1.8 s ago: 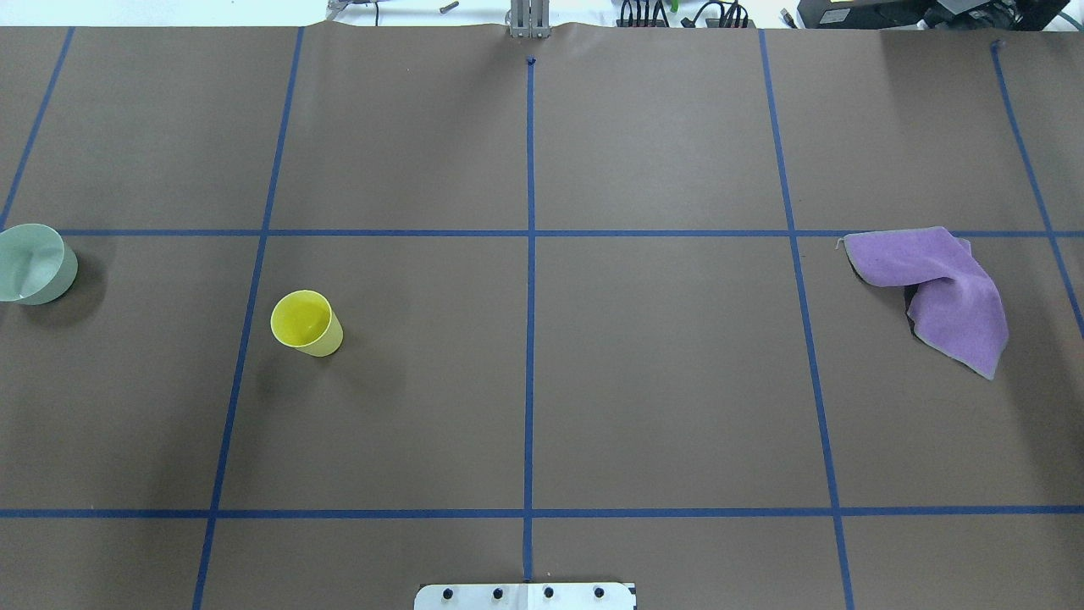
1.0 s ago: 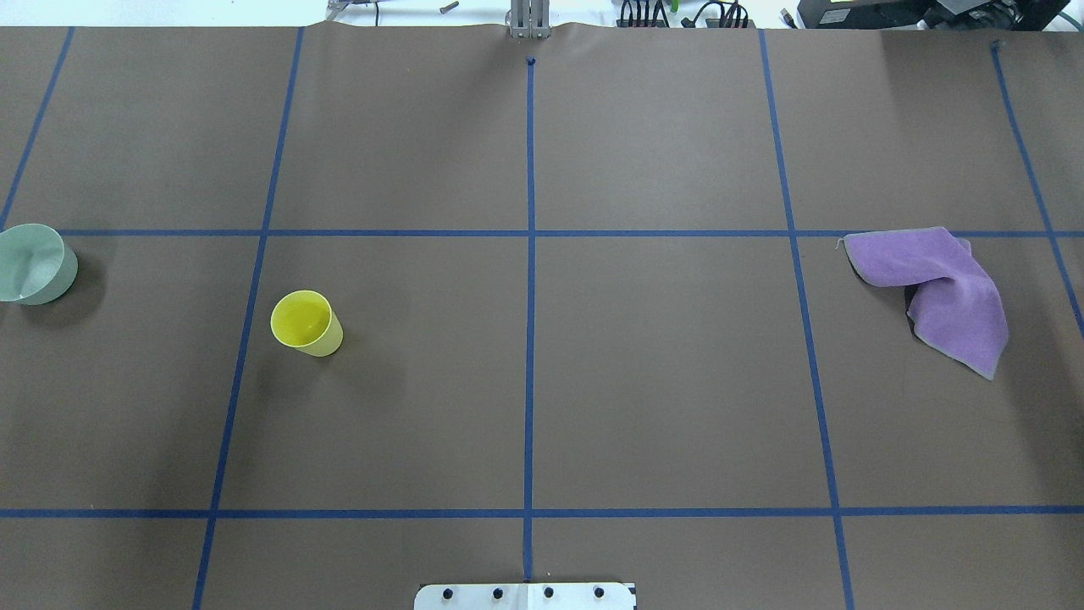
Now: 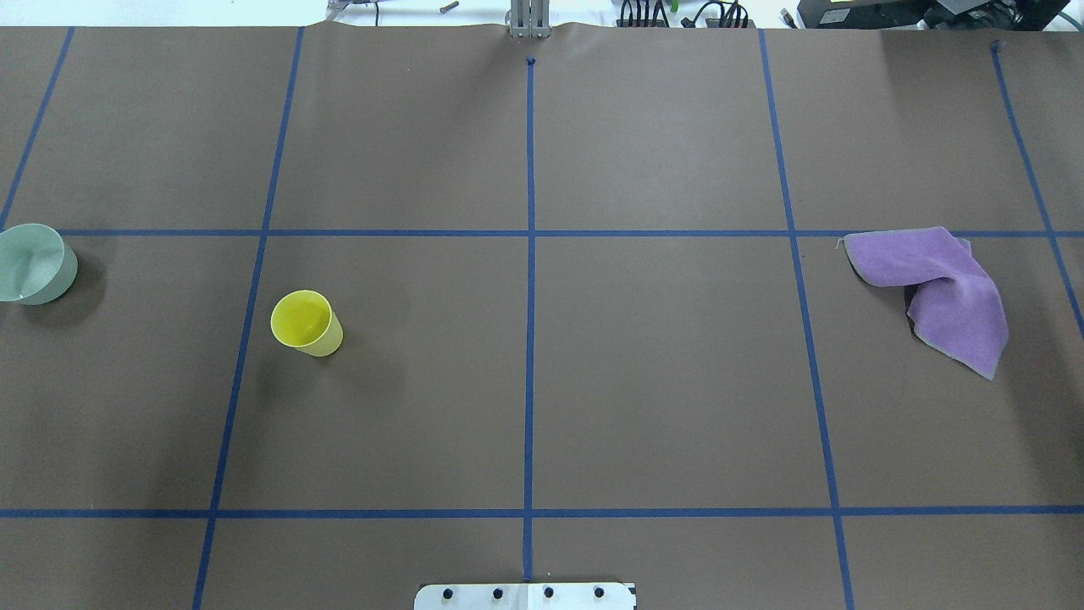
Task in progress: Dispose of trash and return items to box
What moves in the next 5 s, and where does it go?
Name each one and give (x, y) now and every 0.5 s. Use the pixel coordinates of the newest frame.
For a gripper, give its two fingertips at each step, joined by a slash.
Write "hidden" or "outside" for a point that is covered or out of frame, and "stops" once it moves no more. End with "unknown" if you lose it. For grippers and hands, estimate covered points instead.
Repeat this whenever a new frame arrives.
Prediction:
yellow cup: (307, 322) (307, 322) (307, 322) (307, 322) (307, 322) (307, 322) (307, 322) (308, 322) (310, 322) (295, 300) (176, 228)
robot's left gripper: outside outside outside (59, 255)/(126, 236) (187, 288)/(249, 267) (237, 319)/(298, 301) (247, 331)/(303, 317) (277, 333)/(295, 328) (285, 335)/(287, 335) (243, 279)/(245, 278) (113, 227)/(115, 227)
robot's right gripper: outside outside outside outside outside outside outside outside outside (1072, 223)/outside (962, 245)/(1028, 243)

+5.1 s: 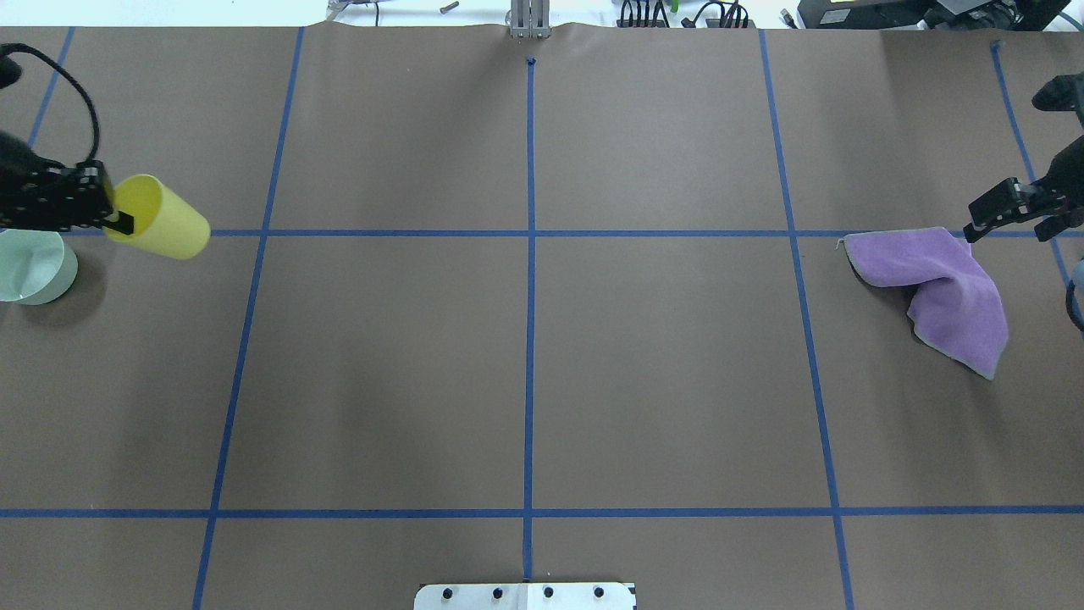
purple cloth: (940, 293) (940, 293) (940, 293) (940, 293) (938, 290) (950, 280) (1012, 241) (1060, 212) hidden hidden hidden
robot's left gripper: (85, 225)/(86, 225) outside outside outside outside outside outside outside outside outside outside
robot's right gripper: (953, 247)/(1019, 245) (930, 262)/(996, 255) (925, 271)/(990, 262) (918, 281)/(962, 274) (936, 280)/(938, 279) (974, 257)/(977, 257) (1050, 207)/(1054, 207) outside outside outside outside

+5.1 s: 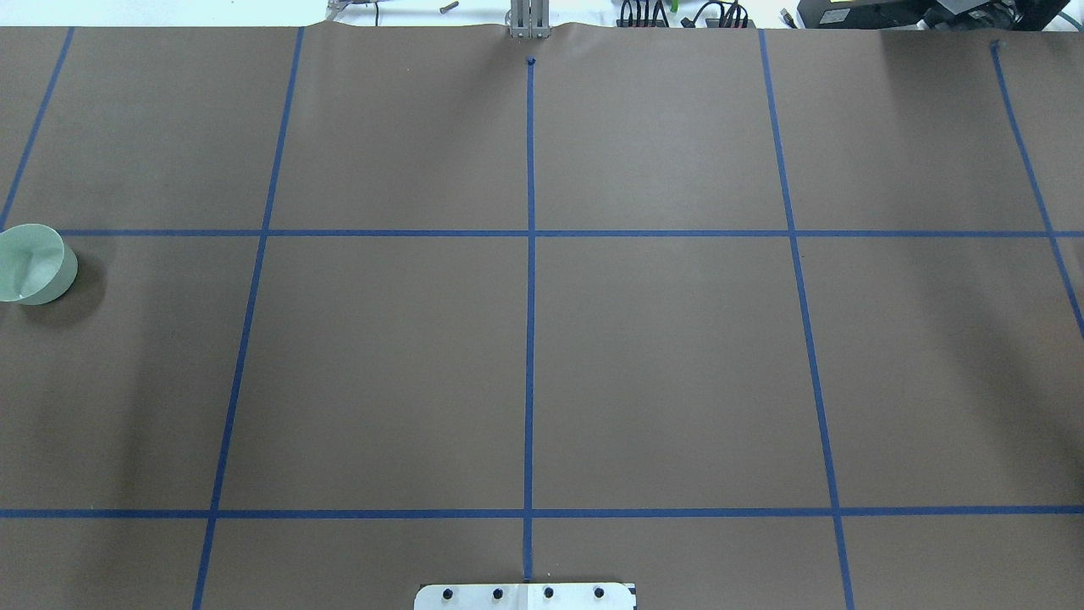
pale green bowl: (32, 264) (32, 264) (32, 264) (32, 264) (32, 264) (32, 264) (32, 264) (39, 258) (31, 235) hidden hidden
robot's left gripper: outside outside outside outside outside outside/(16, 243) outside/(32, 255) (10, 256)/(16, 256) (17, 249)/(19, 249) outside outside

